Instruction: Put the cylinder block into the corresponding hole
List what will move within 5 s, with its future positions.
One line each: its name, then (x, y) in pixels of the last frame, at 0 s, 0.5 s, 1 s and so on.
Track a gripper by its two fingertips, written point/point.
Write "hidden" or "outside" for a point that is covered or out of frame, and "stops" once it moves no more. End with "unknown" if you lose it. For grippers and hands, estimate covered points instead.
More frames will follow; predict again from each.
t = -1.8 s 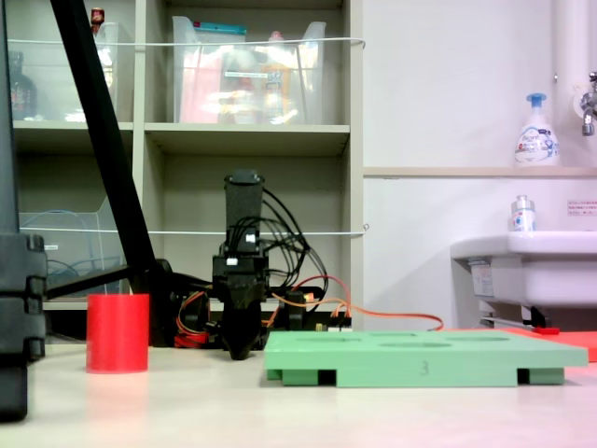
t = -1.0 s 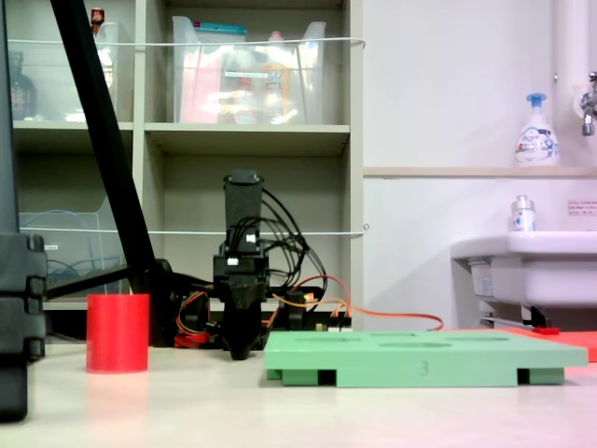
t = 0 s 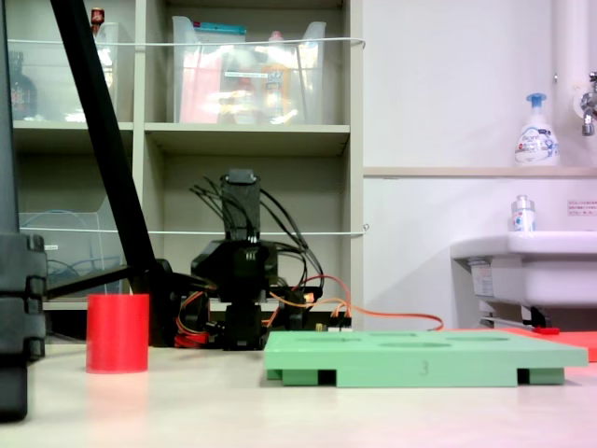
red cylinder block: (118, 333) (118, 333) (118, 333) (117, 333) (116, 333) (114, 335) (116, 334) (122, 332) (147, 322) (255, 278) (333, 256)
gripper: (221, 354)/(267, 299) (204, 370)/(255, 301) (152, 378)/(201, 309) (124, 398)/(175, 326) (136, 388)/(167, 346) (127, 398)/(174, 335) (104, 384)/(159, 312) (116, 384)/(158, 328) (121, 374)/(163, 319) (184, 292)/(230, 239) (343, 294)/(382, 240)

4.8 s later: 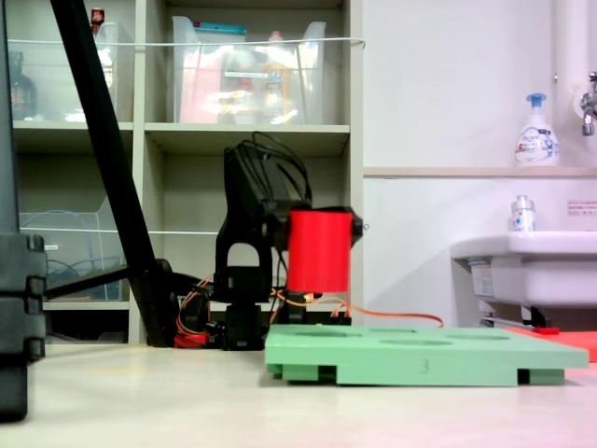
red cylinder block: (319, 252) (354, 261) (389, 271) (424, 280) (446, 292) (467, 305) (484, 315) (484, 315) (485, 314) (486, 316) (482, 325)
gripper: (319, 292)/(359, 237) (304, 292)/(342, 241) (336, 276)/(372, 225) (411, 323)/(447, 274) (454, 342)/(489, 290) (466, 360)/(502, 308) (465, 372)/(504, 317) (422, 384)/(478, 313) (461, 391)/(514, 313) (469, 382)/(508, 330) (437, 383)/(475, 337)

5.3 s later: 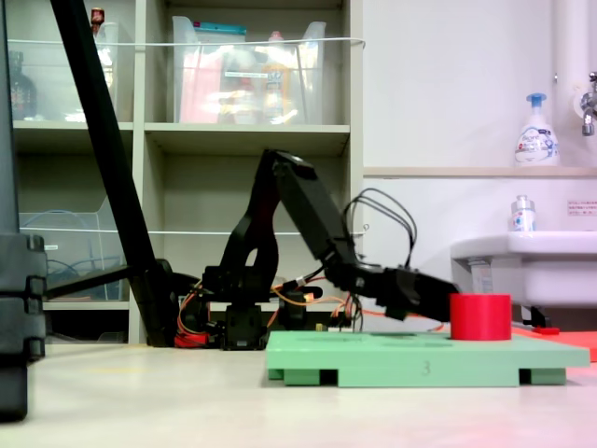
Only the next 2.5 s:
gripper: (411, 378)/(459, 317) (348, 251)/(379, 201) (250, 359)/(251, 316) (252, 397)/(255, 368) stops

